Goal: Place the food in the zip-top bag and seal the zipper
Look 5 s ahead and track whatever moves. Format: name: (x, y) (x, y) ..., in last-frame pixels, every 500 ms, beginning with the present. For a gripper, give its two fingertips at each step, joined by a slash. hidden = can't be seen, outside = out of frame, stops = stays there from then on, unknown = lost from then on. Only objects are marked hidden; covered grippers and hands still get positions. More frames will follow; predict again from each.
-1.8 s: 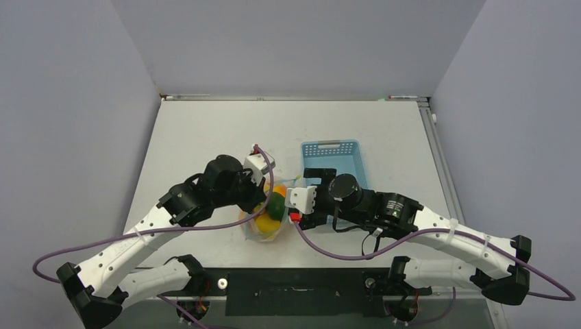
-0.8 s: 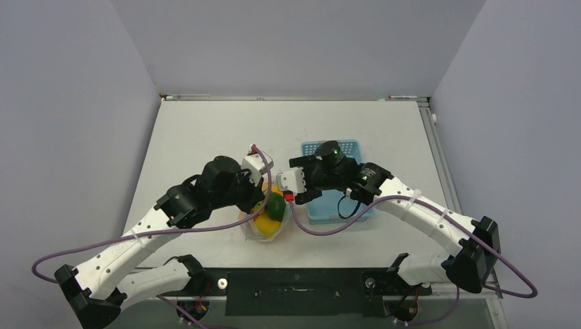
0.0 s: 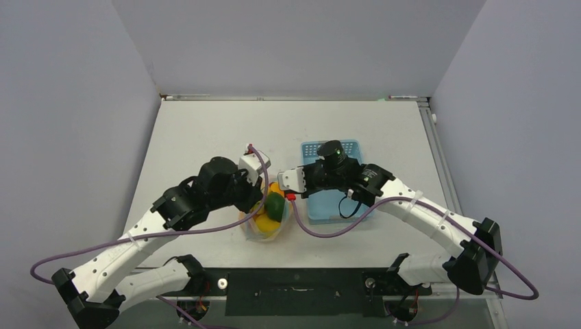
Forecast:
clear zip-top bag of toy fruit: (266, 210) (262, 222) (273, 235) (268, 238) (263, 240) (259, 243) (260, 237) (256, 239) (254, 239) (255, 240) (258, 246)
robot's left gripper: (262, 194)/(264, 195) (247, 187)/(261, 199) (251, 187)/(264, 206) (260, 185)/(271, 211) (254, 187)/(266, 212) (255, 192)/(267, 215) (264, 201)/(272, 219) (263, 207)/(267, 216) (263, 213)/(263, 213) (264, 219)/(264, 219) (264, 228)/(264, 228)
robot's right gripper: (291, 178)/(291, 176) (284, 195)/(284, 194) (282, 200)/(282, 198) (273, 207)/(273, 205) (266, 208)/(267, 207) (267, 211)/(267, 209) (268, 205)/(269, 203) (264, 204)/(264, 202) (264, 206)/(265, 203) (280, 216)/(288, 192) (279, 235)/(282, 208)

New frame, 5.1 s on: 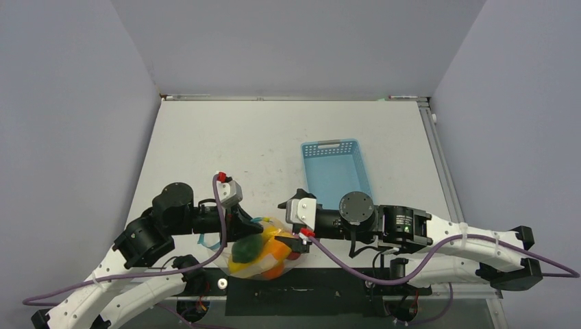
clear zip-top bag of toy fruit: (259, 248) (261, 249) (262, 250) (268, 250) (272, 252) (272, 250) (271, 253) (271, 255) (267, 255) stops
robot's left gripper: (264, 229)/(264, 229) (264, 231)/(264, 231) (264, 233)/(264, 233) (264, 227)/(265, 238) (266, 216)/(267, 239) (267, 217)/(268, 234) (269, 221)/(269, 233) (269, 228)/(269, 228) stops
robot's right gripper: (274, 236)/(277, 210) (264, 233)/(265, 225) (263, 231)/(263, 230) (266, 232)/(266, 232) (267, 236)/(267, 235) (266, 238)/(266, 237) (266, 239)/(266, 238) (266, 238)/(266, 238) (265, 239)/(265, 233) stops

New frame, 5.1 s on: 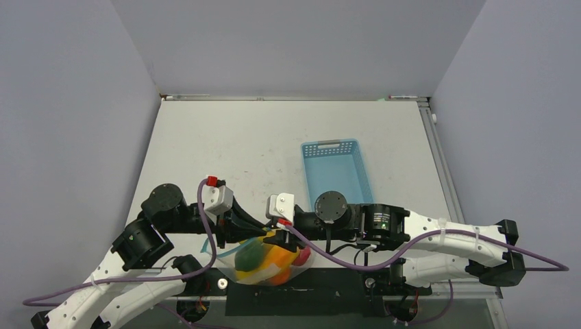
clear zip-top bag of toy fruit: (264, 254) (264, 255) (268, 255) (281, 252) (282, 251) (275, 253) (260, 257) stops
robot's right gripper: (263, 240)/(264, 230) (261, 239)/(261, 235) (263, 235)/(263, 235) (270, 228)/(270, 228) (273, 226)/(273, 226) (269, 231)/(269, 230) (256, 242)/(257, 235) (254, 246)/(255, 237) stops

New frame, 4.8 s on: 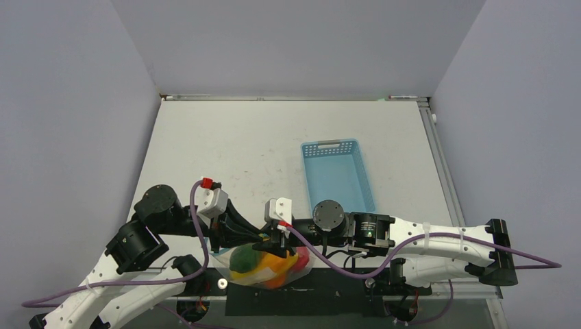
clear zip-top bag of toy fruit: (262, 258) (261, 258) (287, 255) (293, 254) (276, 256) (271, 257) (270, 259) (272, 257) (291, 252) (297, 246) (285, 244)
robot's left gripper: (263, 238)/(263, 238) (264, 238)/(264, 238) (265, 233)/(265, 233) (268, 230)/(268, 230) (267, 233)/(267, 233) (270, 238)/(270, 238) (272, 239)/(272, 239) (272, 239)/(272, 239) (274, 234)/(274, 234) (274, 232)/(274, 232) (273, 229)/(273, 229)
robot's right gripper: (252, 245)/(253, 239) (252, 242)/(252, 242) (264, 236)/(264, 235) (268, 233)/(268, 232) (268, 241)/(268, 238) (266, 249)/(266, 237) (266, 245)/(267, 235) (268, 241)/(268, 241) (278, 231)/(278, 231) (291, 215)/(292, 215) (312, 202)/(312, 202)

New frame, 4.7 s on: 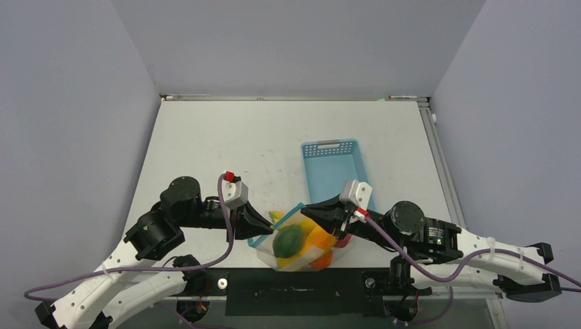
clear zip-top bag of toy fruit: (300, 240) (272, 247) (264, 250) (271, 251) (274, 255) (273, 255) (275, 250) (280, 240) (291, 233) (301, 225) (306, 221)
robot's left gripper: (274, 230)/(274, 230) (269, 238)/(269, 238) (272, 238)/(272, 238) (274, 236)/(274, 236) (273, 235)/(273, 235) (271, 236)/(271, 236) (270, 234)/(270, 234) (271, 224)/(271, 224) (264, 220)/(264, 220) (255, 222)/(255, 222) (250, 219)/(253, 225)
robot's right gripper: (302, 207)/(302, 207) (334, 186)/(334, 186) (323, 192)/(327, 185) (294, 221)/(301, 198) (281, 241)/(282, 214) (275, 236)/(274, 221) (275, 230)/(275, 229) (288, 216)/(288, 216) (300, 205)/(300, 205) (315, 197)/(315, 196) (319, 195)/(319, 195)

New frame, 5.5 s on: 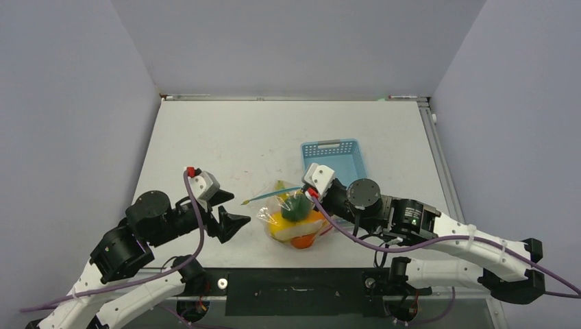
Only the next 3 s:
clear zip-top bag of toy fruit: (292, 216) (271, 177) (267, 155) (268, 157) (274, 176) (277, 184) (279, 187)
robot's left gripper: (236, 197)/(250, 216) (237, 201)/(254, 222) (242, 204)/(259, 225) (241, 204)/(258, 225) (241, 204)/(258, 225) (240, 202)/(258, 222) (233, 196)/(254, 209)
robot's right gripper: (302, 188)/(302, 188) (277, 153)/(277, 153) (269, 124)/(269, 124) (263, 166)/(263, 166) (270, 199)/(271, 196) (273, 201)/(285, 178) (292, 185)/(313, 167)

